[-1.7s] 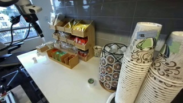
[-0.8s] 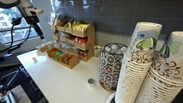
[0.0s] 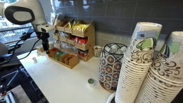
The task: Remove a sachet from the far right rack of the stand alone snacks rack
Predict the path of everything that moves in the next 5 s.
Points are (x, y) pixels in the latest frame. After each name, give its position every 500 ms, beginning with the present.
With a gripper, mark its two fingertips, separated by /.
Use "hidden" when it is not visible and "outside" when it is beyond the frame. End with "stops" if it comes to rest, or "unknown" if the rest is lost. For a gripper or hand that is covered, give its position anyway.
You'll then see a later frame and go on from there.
gripper: (49, 54)/(48, 48) (51, 58)/(52, 52) (54, 58)/(55, 52) (58, 62)/(62, 54) (59, 65)/(65, 58) (59, 66)/(66, 60) (62, 66)/(68, 60) (63, 65)/(69, 60) stops

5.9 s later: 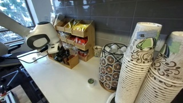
red sachet: (70, 59) (70, 59) (70, 59) (71, 58) (71, 56) (70, 56) (70, 57) (70, 58) (70, 57) (69, 54) (61, 55)
gripper: (65, 63)/(68, 60) (66, 62)/(67, 61) (67, 61)/(67, 61) (68, 58)/(68, 58) (69, 53)/(69, 53) (69, 52)/(69, 52) (68, 54)/(68, 54) (68, 55)/(68, 55) (68, 55)/(68, 55) (67, 51)/(68, 51) (59, 52)/(60, 52)

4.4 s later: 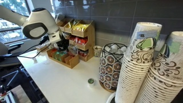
red sachet: (70, 54) (63, 54) (51, 64) (47, 75) (48, 76) (49, 77) stops
gripper: (68, 51)/(68, 51) (62, 51)/(62, 51) (50, 61)/(50, 61) (47, 72)/(47, 72) (48, 73)/(50, 73) (50, 69)/(59, 67) (50, 62)/(60, 57) (44, 53)/(51, 46) (38, 48)/(41, 41) (38, 48)/(36, 41) (39, 48)/(35, 41)

